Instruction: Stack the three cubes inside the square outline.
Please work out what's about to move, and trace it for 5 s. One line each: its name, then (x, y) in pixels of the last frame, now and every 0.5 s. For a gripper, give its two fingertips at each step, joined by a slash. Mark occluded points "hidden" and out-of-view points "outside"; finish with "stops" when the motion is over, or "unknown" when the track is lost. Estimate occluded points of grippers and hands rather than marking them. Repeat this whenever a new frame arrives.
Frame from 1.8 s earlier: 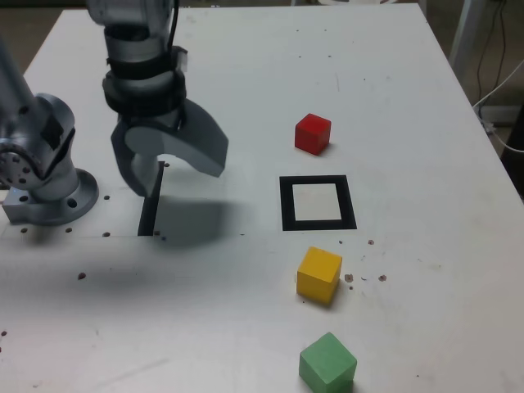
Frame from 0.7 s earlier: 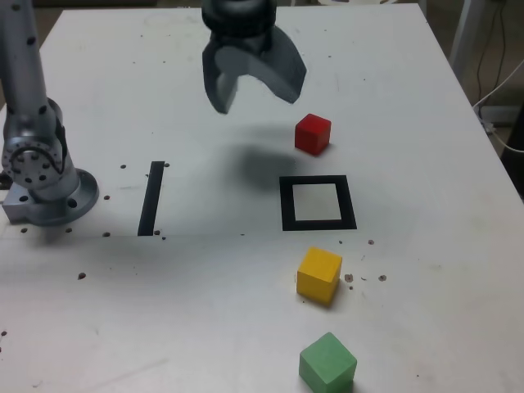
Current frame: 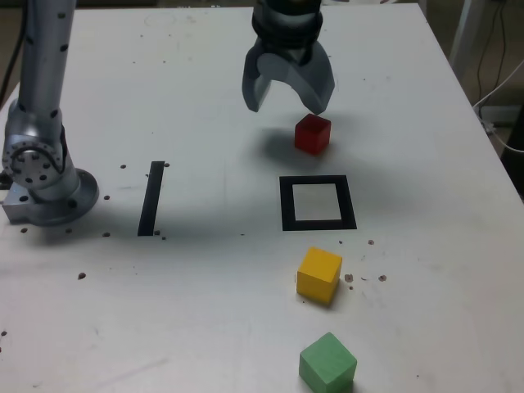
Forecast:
red cube: (313, 133) (313, 133) (312, 133) (305, 133) (305, 128) (307, 147) (309, 176) (314, 189) (321, 192) (325, 194) (325, 194)
gripper: (318, 124)/(265, 105) (337, 139)/(287, 116) (327, 150)/(293, 132) (310, 141)/(294, 133) (310, 133)/(296, 127) (313, 152)/(296, 148) (316, 183)/(299, 182) (322, 205)/(301, 203) (377, 198)/(306, 193) (374, 186)/(298, 180) (375, 243)/(292, 233)

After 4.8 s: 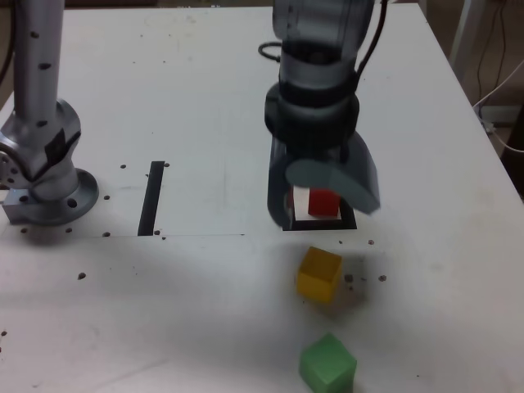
yellow cube: (319, 275) (319, 275) (319, 275) (318, 265) (316, 248) (314, 232) (315, 188) (320, 170) (324, 171) (326, 169) (329, 169)
gripper: (374, 219)/(292, 213) (374, 258)/(297, 244) (355, 276)/(290, 260) (348, 300)/(299, 289) (331, 287)/(309, 282) (328, 259)/(305, 254) (324, 190)/(302, 188) (329, 187)/(309, 185) (340, 188)/(311, 185) (343, 186)/(314, 182) (385, 185)/(313, 177)

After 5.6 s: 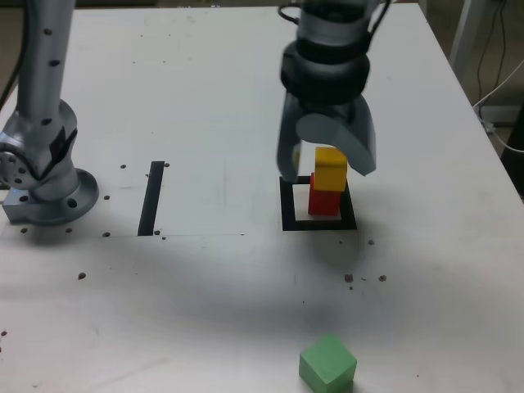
green cube: (327, 366) (327, 366) (327, 366) (327, 366) (328, 367) (327, 362) (322, 324) (319, 205) (326, 131) (325, 123) (329, 136)
gripper: (377, 178)/(299, 167) (366, 220)/(275, 222) (352, 286)/(265, 306) (363, 340)/(279, 357) (363, 377)/(303, 388) (320, 378)/(305, 381) (306, 341)/(298, 342) (319, 210)/(311, 210) (321, 133)/(315, 133) (319, 132)/(313, 132) (323, 143)/(317, 142)

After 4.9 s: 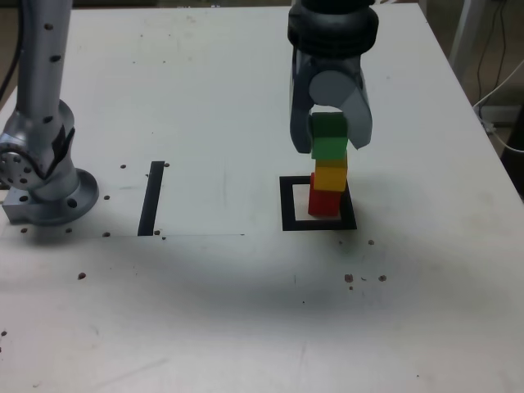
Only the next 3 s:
green cube: (329, 136) (328, 137) (332, 143) stops
gripper: (324, 144)/(317, 143) (324, 144)/(316, 144) (352, 155)/(319, 152) (389, 154)/(312, 148) (380, 141)/(298, 137) (296, 140)/(216, 130) (243, 173)/(170, 163)

